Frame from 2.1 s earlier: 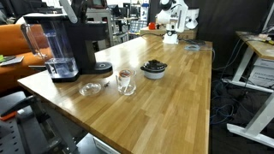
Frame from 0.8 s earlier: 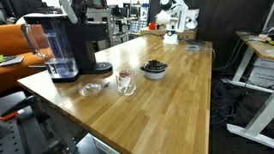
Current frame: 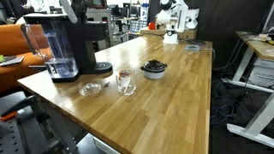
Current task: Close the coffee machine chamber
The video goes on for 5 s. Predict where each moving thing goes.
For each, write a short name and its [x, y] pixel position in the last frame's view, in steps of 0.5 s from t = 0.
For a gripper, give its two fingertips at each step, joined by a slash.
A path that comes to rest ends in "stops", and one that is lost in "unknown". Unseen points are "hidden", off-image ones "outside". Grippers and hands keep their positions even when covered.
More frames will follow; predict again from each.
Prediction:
coffee machine lid with silver handle: [75, 9] [75, 9] [75, 9] [75, 9] [75, 9] [75, 9] [75, 9] [77, 9] [80, 9] [84, 10] [86, 17]

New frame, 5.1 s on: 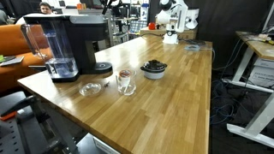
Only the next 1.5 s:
black robot gripper: [102, 15]/[104, 15] [110, 10]/[112, 11] outside outside

